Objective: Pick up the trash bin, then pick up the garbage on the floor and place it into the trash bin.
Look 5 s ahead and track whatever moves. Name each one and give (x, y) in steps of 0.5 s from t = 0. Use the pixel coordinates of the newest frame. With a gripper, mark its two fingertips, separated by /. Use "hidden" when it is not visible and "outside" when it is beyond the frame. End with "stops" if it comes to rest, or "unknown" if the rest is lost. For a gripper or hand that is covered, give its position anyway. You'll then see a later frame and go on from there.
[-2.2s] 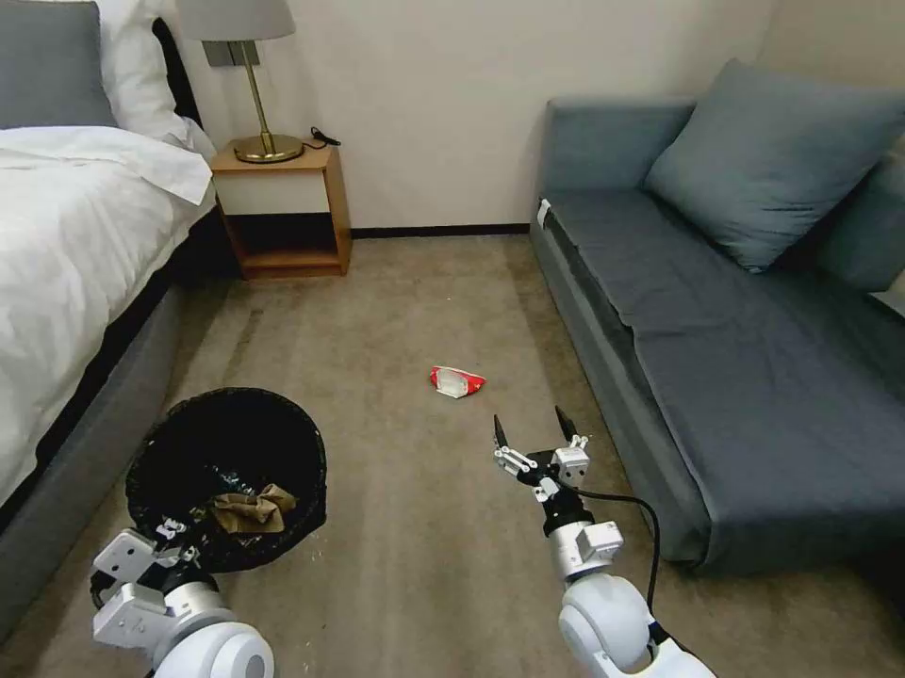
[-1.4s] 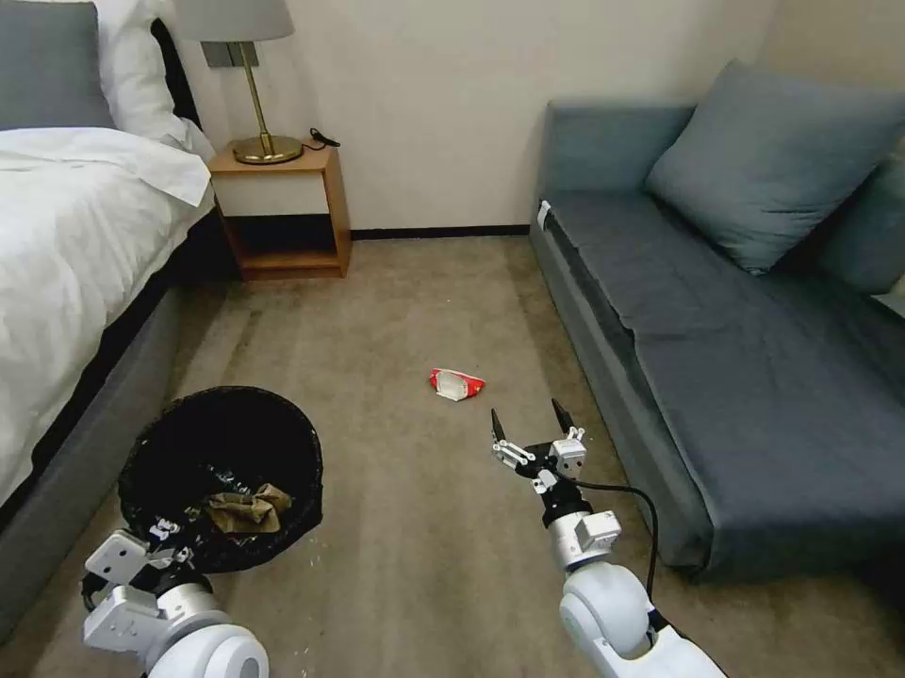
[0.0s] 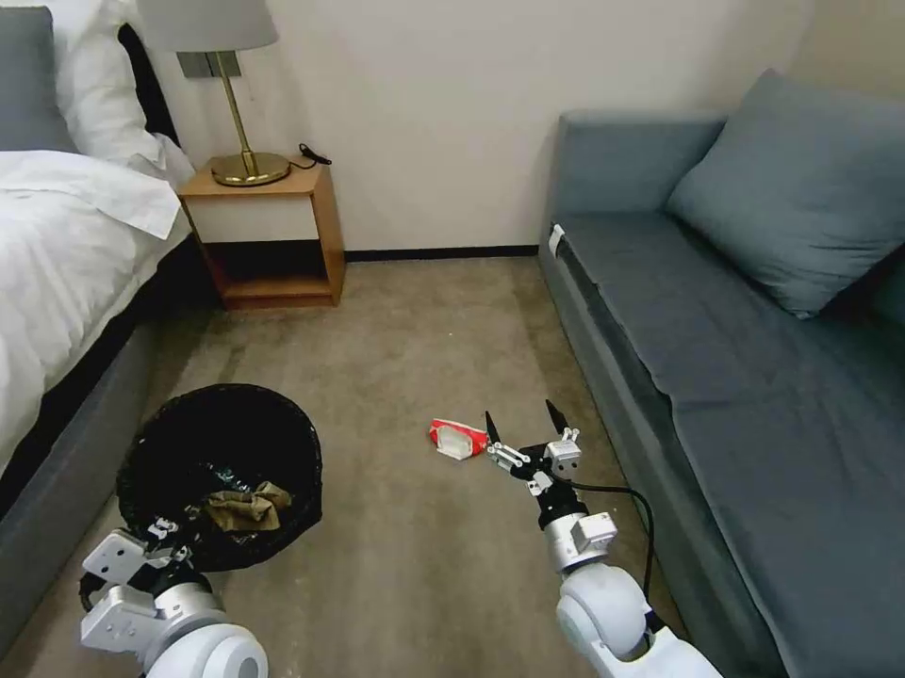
red and white wrapper: (458, 439) (460, 463) (462, 487) (464, 506) (463, 506) (461, 505) (461, 505) (461, 504) (460, 496) (456, 459) (451, 422)
robot's right gripper: (549, 404)/(490, 414) (548, 404)/(489, 414) (545, 404)/(487, 416) (521, 417)/(467, 436) (490, 476)/(452, 505) (476, 496)/(446, 529) (474, 491)/(444, 523) (486, 490)/(457, 521) (482, 494)/(465, 512) (477, 500)/(475, 502) (464, 445)/(462, 447)

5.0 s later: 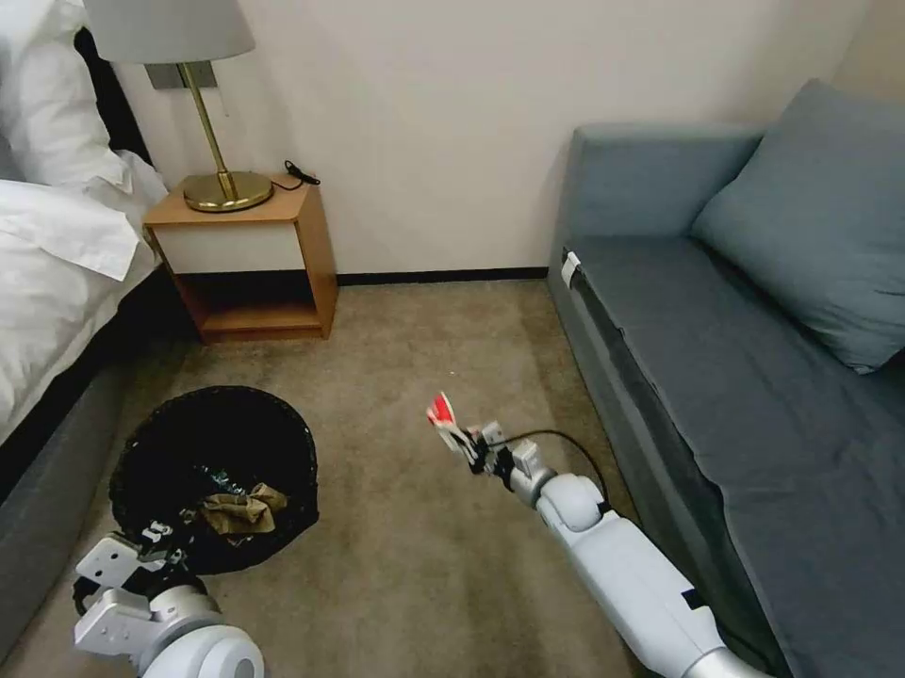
trash bin with black liner: (215, 482) (215, 482) (217, 482) (218, 483) (219, 483) (218, 482) (224, 482) (246, 487) (271, 493) (293, 499) (301, 493)
red and white wrapper: (451, 422) (327, 401) (264, 435) (241, 461) (244, 467) (236, 473) (235, 470) (256, 478) (284, 489) (308, 499) (311, 492)
robot's left gripper: (138, 518)/(139, 517) (138, 519)/(138, 519) (140, 518)/(140, 518) (143, 519)/(143, 518) (144, 519)/(144, 518) (144, 519)/(144, 518) (144, 518)/(144, 518) (162, 519)/(162, 519) (240, 536)/(240, 536) (247, 544)/(249, 541) (210, 527)/(233, 494)
robot's right gripper: (464, 445)/(462, 447) (367, 399)/(364, 402) (243, 473)/(240, 477) (259, 462)/(256, 466) (268, 447)/(250, 478) (284, 435)/(251, 493) (348, 363)/(305, 410) (489, 356)/(436, 376) (503, 384)/(450, 401) (503, 388)/(450, 406) (496, 389)/(443, 407)

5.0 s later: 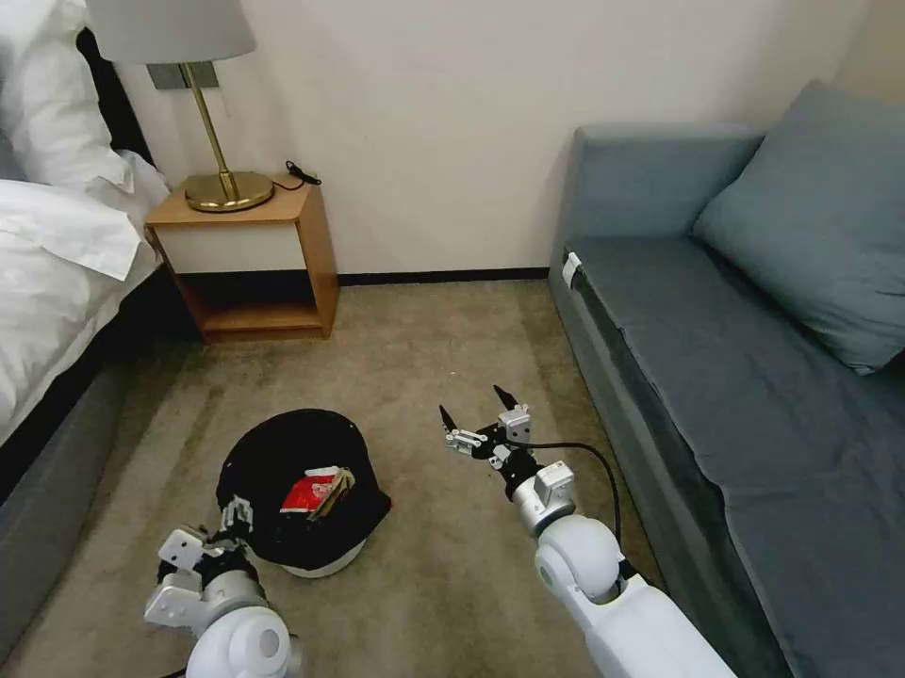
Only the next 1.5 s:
robot's left gripper: (210, 527)/(233, 494) (173, 480)/(240, 446) (185, 469)/(262, 447) (201, 457)/(278, 440)
robot's right gripper: (496, 389)/(443, 407) (497, 393)/(443, 412) (579, 393)/(520, 404) (625, 426)/(559, 429)

